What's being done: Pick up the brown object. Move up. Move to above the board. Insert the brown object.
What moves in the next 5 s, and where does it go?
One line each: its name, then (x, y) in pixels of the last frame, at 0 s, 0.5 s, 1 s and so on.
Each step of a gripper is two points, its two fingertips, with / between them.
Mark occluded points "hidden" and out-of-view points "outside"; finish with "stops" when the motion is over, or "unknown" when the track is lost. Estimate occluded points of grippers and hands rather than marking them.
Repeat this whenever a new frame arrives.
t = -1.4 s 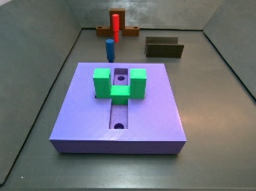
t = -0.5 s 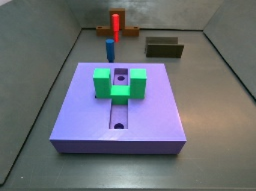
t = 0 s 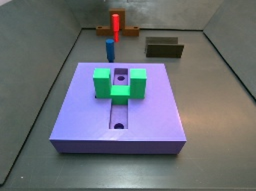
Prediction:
brown T-shaped block: (118, 24) (118, 24) (118, 24) (118, 24) (118, 24) (118, 24) (118, 24) (119, 24) (119, 19) (119, 9) (119, 1)
gripper: (127, 1)/(106, 0) (126, 6)/(105, 4) (126, 10)/(105, 8) (129, 14)/(108, 12) (129, 17)/(109, 15) (129, 17)/(108, 15) (124, 16)/(115, 16) (124, 16)/(115, 15) (124, 14)/(114, 14) (123, 3)/(114, 3) outside

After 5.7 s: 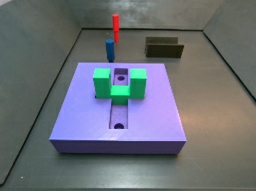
brown T-shaped block: hidden hidden (90, 0) (123, 0) (124, 1) (127, 1) (130, 6) (128, 18) (127, 35) (122, 49) (117, 63)
gripper: outside outside outside outside outside outside outside outside (128, 2)/outside (122, 25)/(122, 15) (118, 37)/(121, 26)

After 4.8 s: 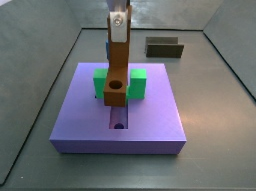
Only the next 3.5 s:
brown T-shaped block: (118, 59) (115, 68) (117, 77) (118, 84) (119, 88) (120, 89) (121, 90) (123, 93)
gripper: (119, 34)/(122, 23) (117, 43)/(120, 32) (121, 57)/(123, 46) (120, 65)/(123, 53) (121, 69)/(123, 57) (122, 70)/(124, 59) (122, 71)/(123, 59) (128, 76)/(129, 64)

